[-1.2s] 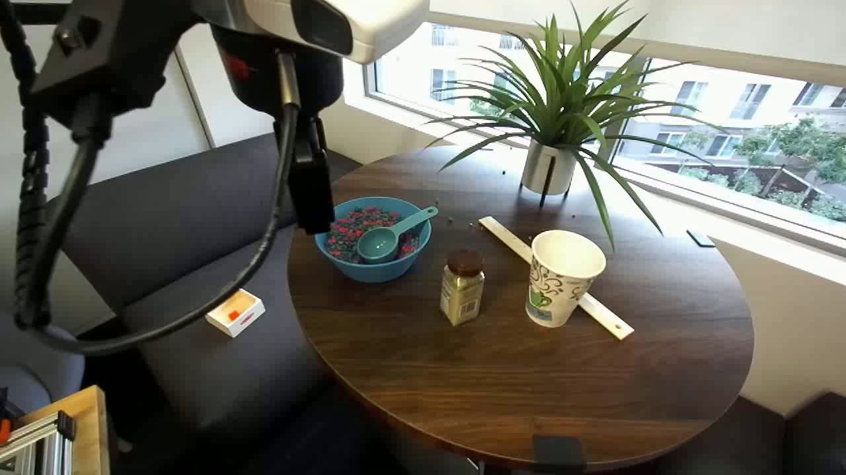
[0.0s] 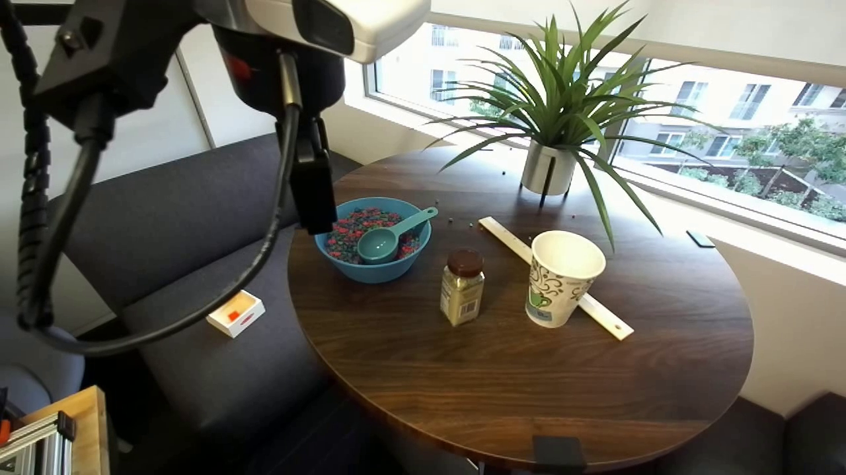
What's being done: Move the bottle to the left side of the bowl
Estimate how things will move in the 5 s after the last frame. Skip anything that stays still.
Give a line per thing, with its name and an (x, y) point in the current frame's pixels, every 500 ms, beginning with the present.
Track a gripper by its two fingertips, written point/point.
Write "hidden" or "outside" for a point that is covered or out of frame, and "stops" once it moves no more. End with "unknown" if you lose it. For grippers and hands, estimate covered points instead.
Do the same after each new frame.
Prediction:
spice bottle with brown cap: (463, 288) (463, 288) (463, 288) (463, 288) (463, 288) (464, 289) (465, 281) (433, 190) (403, 111) (392, 92) (384, 117)
gripper: (322, 231)/(308, 167) (432, 273)/(411, 204) (484, 286)/(461, 226) (473, 284)/(451, 232) (469, 305)/(444, 257) (479, 307)/(454, 266) (473, 297)/(458, 274) (446, 206)/(430, 187) (399, 82)/(380, 72) (403, 83)/(384, 72) (390, 117)/(373, 106)

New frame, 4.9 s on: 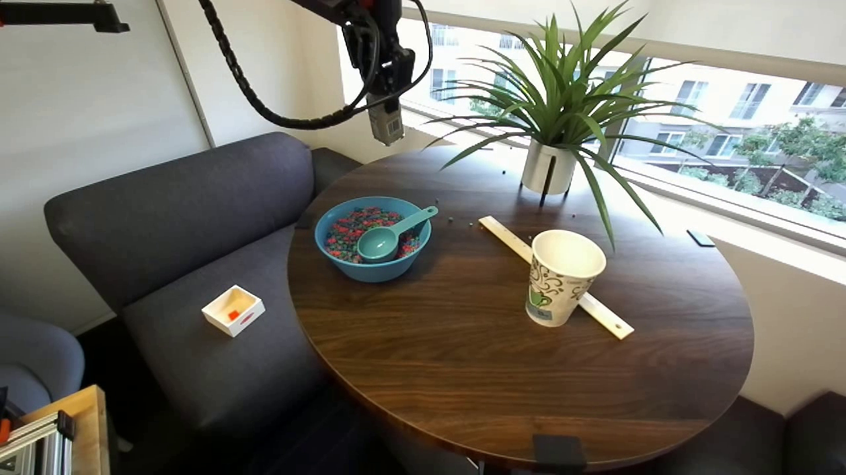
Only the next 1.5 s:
spice bottle with brown cap: (383, 113) (385, 136) (387, 159) (389, 174)
gripper: (393, 111)/(376, 101) (388, 147)/(373, 138) (396, 171)/(382, 162) (401, 168)/(378, 153)

